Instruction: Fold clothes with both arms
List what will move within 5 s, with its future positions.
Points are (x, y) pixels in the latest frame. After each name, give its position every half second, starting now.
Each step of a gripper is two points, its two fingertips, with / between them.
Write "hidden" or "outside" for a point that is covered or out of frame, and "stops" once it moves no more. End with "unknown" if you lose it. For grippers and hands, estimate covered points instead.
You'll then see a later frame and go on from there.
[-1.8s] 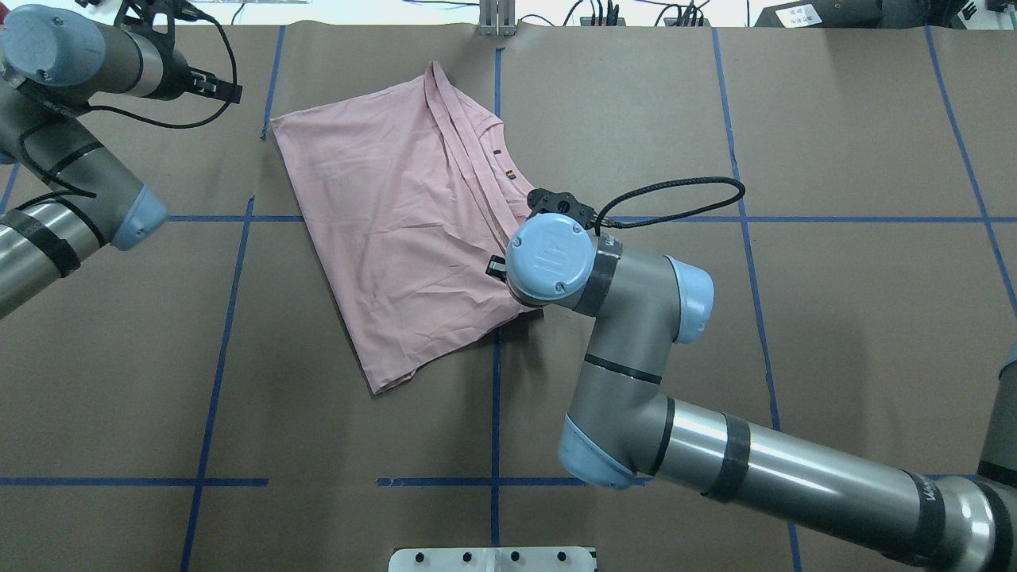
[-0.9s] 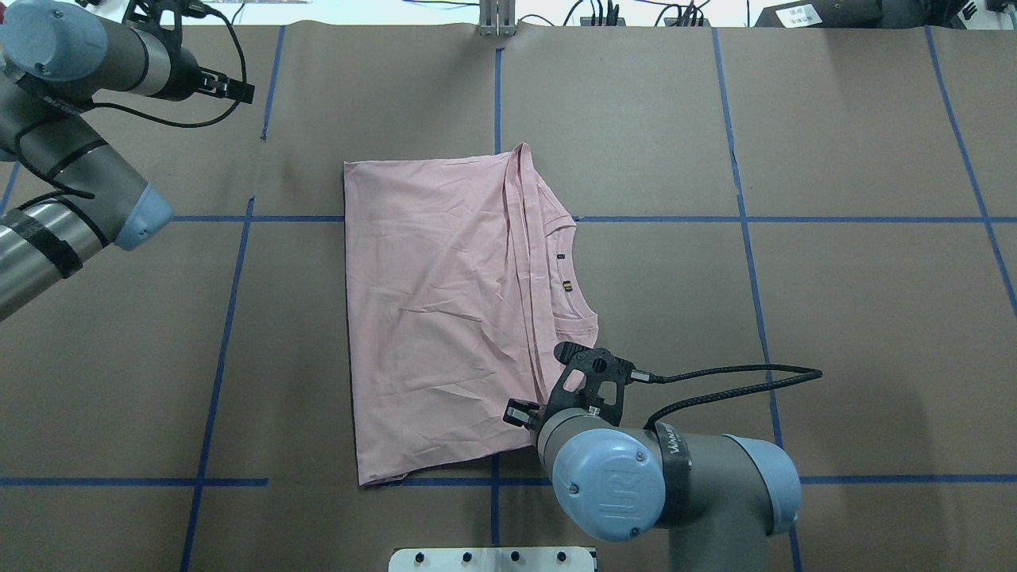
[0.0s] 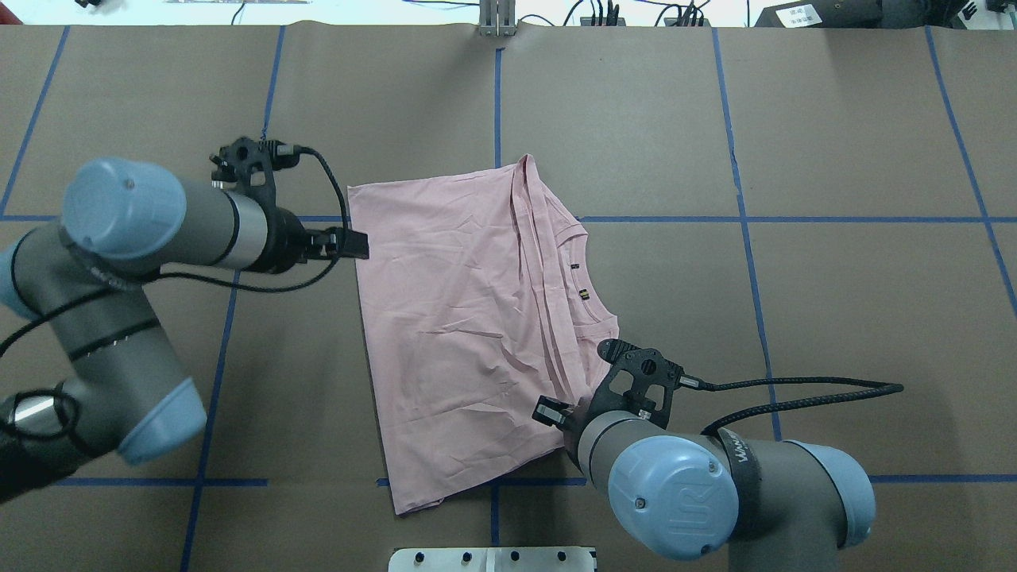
robot's left gripper: (311, 264)/(367, 260) (354, 421)/(409, 402) (374, 496)/(405, 483) (384, 514)/(415, 501) (390, 510)/(420, 498) (391, 508)/(420, 495) (393, 507)/(420, 496) (401, 506)/(424, 497) (408, 502)/(414, 500) (406, 502)/(410, 500) (392, 508)/(417, 499)

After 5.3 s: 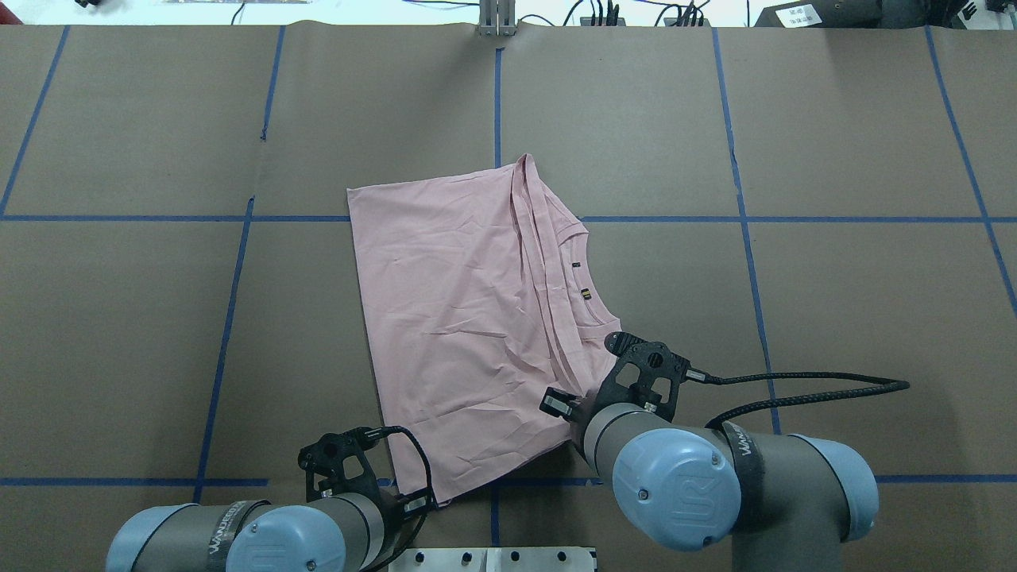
pink shirt: (477, 327) (477, 327) (477, 327) (480, 329) (502, 350) (506, 368) (503, 357) (503, 341) stops
robot's left gripper: (392, 508)/(417, 500) (405, 507)/(423, 501) (419, 503)/(421, 502) (421, 481)/(422, 481) (395, 468)/(396, 468) (385, 446)/(386, 446) (401, 363)/(403, 363) (398, 282)/(401, 282) (342, 194)/(376, 193) (303, 166)/(363, 173) (155, 92)/(220, 120)
robot's right gripper: (576, 404)/(577, 404) (576, 404)/(577, 404) (576, 404)/(577, 404) (575, 403)/(576, 404) (603, 418)/(604, 419) (614, 429)/(616, 430) (585, 368)/(587, 368) (563, 290)/(565, 291) (540, 202)/(567, 211) (555, 157)/(612, 167) (706, 120)/(772, 114)

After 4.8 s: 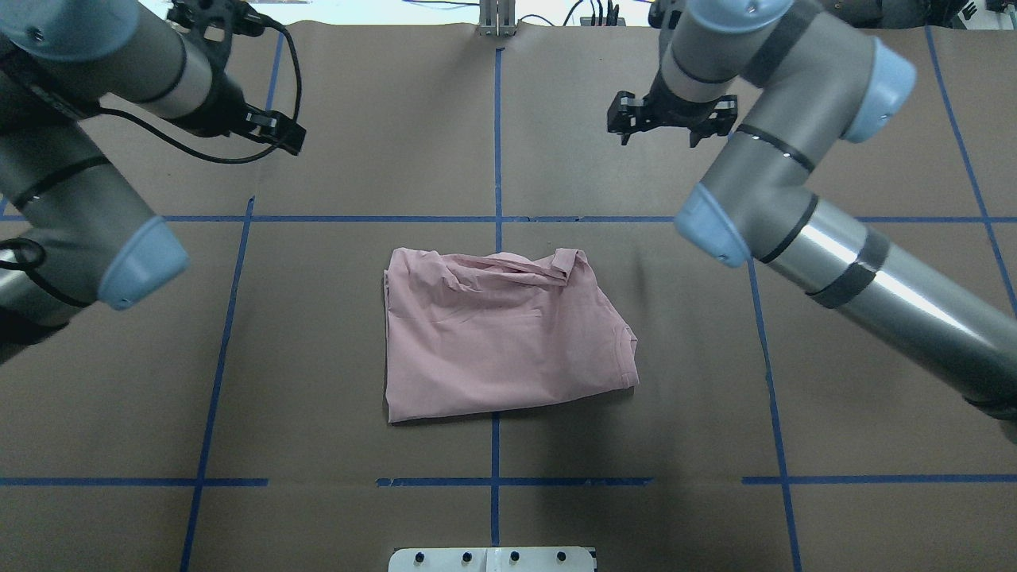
robot's left gripper: (225, 125)/(287, 145) outside/(43, 71) outside outside outside outside outside outside stops
robot's right gripper: (633, 137)/(695, 139) (893, 99)/(961, 81) outside outside outside outside stops

